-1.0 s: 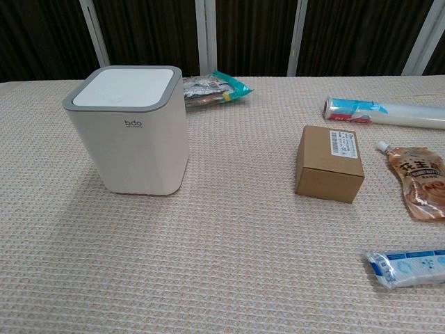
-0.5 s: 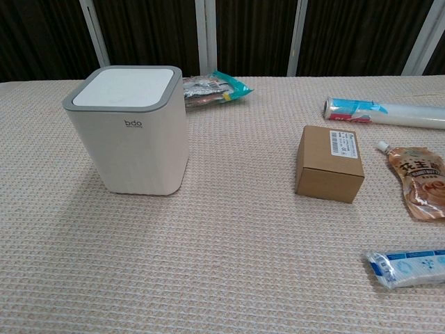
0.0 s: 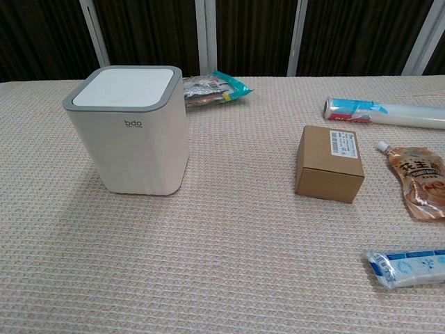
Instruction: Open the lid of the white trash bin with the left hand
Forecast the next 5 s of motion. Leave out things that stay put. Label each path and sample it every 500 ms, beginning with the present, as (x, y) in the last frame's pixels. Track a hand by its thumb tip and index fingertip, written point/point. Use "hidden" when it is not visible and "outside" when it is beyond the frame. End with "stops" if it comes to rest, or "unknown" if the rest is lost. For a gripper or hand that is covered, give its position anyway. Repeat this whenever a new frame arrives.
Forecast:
white trash bin lid: (124, 87) (124, 87) (124, 87) (124, 87) (124, 87) (125, 88) (128, 69) (131, 48) stops
left robot hand: outside outside outside (73, 66)/(104, 64) (92, 94)/(120, 91) (95, 101)/(124, 97) (95, 99)/(123, 96) outside outside outside outside

